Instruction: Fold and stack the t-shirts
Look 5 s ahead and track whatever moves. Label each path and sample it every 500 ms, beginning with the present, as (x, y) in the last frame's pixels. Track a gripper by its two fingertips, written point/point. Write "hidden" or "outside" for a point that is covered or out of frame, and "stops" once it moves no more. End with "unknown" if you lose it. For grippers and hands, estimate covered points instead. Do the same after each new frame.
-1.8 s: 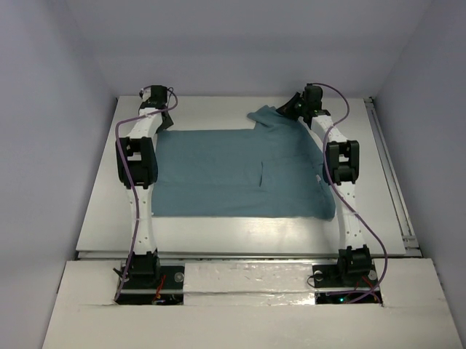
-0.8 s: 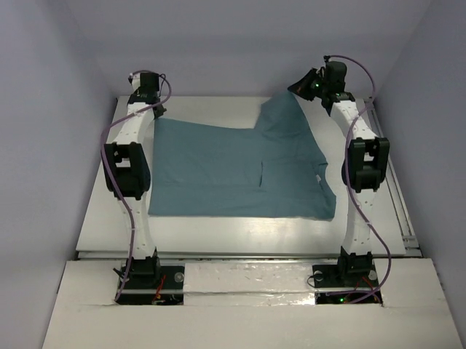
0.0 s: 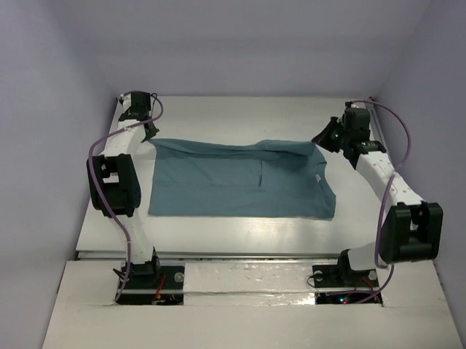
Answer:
robot's left gripper: (146, 138)/(148, 137) (148, 151)/(150, 150) (149, 170)/(154, 168) (147, 165)/(158, 159) (150, 172)/(160, 166) (152, 173)/(161, 168) (154, 173)/(162, 168) (156, 169)/(164, 164) (183, 152)/(192, 149) (165, 161)/(173, 156) (161, 147)/(165, 144)
robot's right gripper: (313, 139)/(313, 139) (323, 173)/(323, 173) (321, 195)/(328, 201) (300, 168)/(300, 168) (282, 167)/(288, 169) (285, 171)/(285, 171) (274, 193)/(274, 193) (269, 197)/(269, 197) (300, 162)/(300, 162) (319, 155)/(319, 155) (297, 162)/(297, 162)

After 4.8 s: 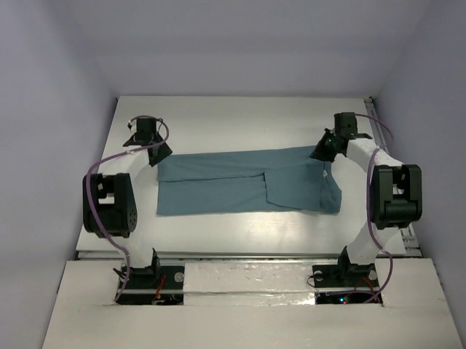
teal t-shirt: (249, 182) (244, 170) (236, 153) (236, 153) (241, 159) (262, 183) (263, 184) (263, 184) (263, 184) (263, 184) (265, 178)
robot's left gripper: (160, 159)/(168, 154) (189, 148)/(191, 147) (188, 161)/(192, 159) (176, 157)/(178, 157) (179, 166)/(182, 166) (196, 179)/(200, 178) (190, 215)/(205, 215) (198, 235)/(211, 236) (203, 241)/(213, 242) (207, 243)/(211, 244) (215, 220)/(217, 220)
robot's right gripper: (310, 156)/(310, 156) (274, 128)/(274, 128) (241, 98)/(249, 109) (217, 207)/(231, 214) (214, 206)/(214, 206) (276, 240)/(290, 247) (277, 249)/(286, 253) (271, 260)/(282, 265) (271, 261)/(277, 265) (274, 262)/(274, 262) (286, 244)/(286, 244)

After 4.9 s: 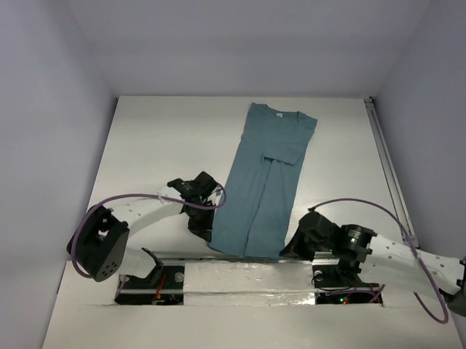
teal t-shirt: (264, 182) (269, 162) (272, 156) (272, 154) (272, 152) (272, 151) (272, 151) (272, 151) (272, 151) (261, 160) (234, 180)
robot's left gripper: (209, 240)/(211, 240) (226, 175)/(228, 175) (234, 152)/(236, 152) (238, 141)/(240, 141) (235, 130)/(250, 126) (221, 167)/(237, 164) (218, 182)/(233, 179) (225, 182)/(234, 180) (229, 183)/(232, 182) (228, 184)/(230, 183) (215, 222)/(216, 222)
robot's right gripper: (281, 253)/(281, 253) (297, 216)/(297, 216) (307, 178)/(307, 178) (307, 166)/(307, 166) (303, 151)/(313, 156) (288, 173)/(288, 173) (291, 197)/(291, 197) (286, 201)/(299, 210) (288, 197)/(294, 203) (292, 202)/(292, 202) (285, 214)/(285, 214)

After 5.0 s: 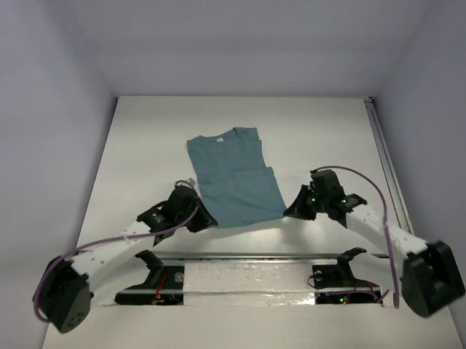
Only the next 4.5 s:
teal t-shirt: (234, 180) (241, 180) (238, 165) (237, 159) (237, 159) (235, 162) (234, 165) stops
robot's left gripper: (215, 222)/(216, 222) (206, 209)/(208, 208) (199, 145)/(201, 144) (192, 142)/(207, 134) (220, 140)/(223, 139) (211, 183)/(213, 182) (209, 142)/(212, 141) (193, 151)/(196, 149) (163, 123)/(184, 114) (142, 152)/(167, 142)
robot's right gripper: (285, 214)/(285, 214) (287, 202)/(287, 202) (279, 140)/(279, 140) (268, 135)/(278, 140) (262, 145)/(262, 145) (267, 178)/(267, 178) (257, 141)/(257, 141) (257, 145)/(257, 145) (268, 122)/(282, 129) (316, 152)/(335, 157)

